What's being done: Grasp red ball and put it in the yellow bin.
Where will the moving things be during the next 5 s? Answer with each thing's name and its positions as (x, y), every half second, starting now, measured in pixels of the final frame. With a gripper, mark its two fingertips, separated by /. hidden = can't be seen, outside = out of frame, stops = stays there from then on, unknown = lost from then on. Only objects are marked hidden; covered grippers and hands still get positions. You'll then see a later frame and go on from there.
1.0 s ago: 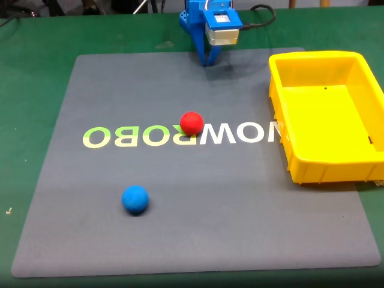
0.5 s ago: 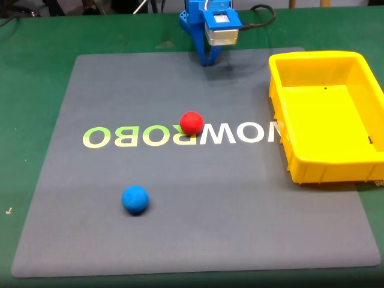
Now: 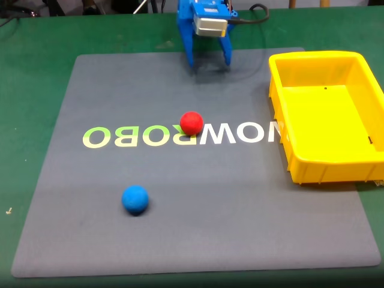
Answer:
red ball: (191, 123) (191, 123) (191, 123) (191, 123) (191, 123) (188, 124) (234, 81) (278, 83) (318, 98) (345, 117) (363, 138)
blue gripper: (191, 66)/(229, 65) (167, 68)/(211, 70) (170, 107)/(214, 106) (172, 124)/(213, 122) (176, 130)/(206, 129) (176, 130)/(201, 129) (221, 93)/(248, 88) (266, 73)/(298, 62) (309, 60)/(346, 43) (292, 53)/(320, 39) (234, 50)/(246, 45)

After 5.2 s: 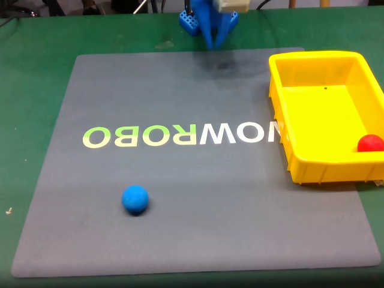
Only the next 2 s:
blue gripper: (211, 49)/(217, 48) (200, 64)/(205, 63) stops

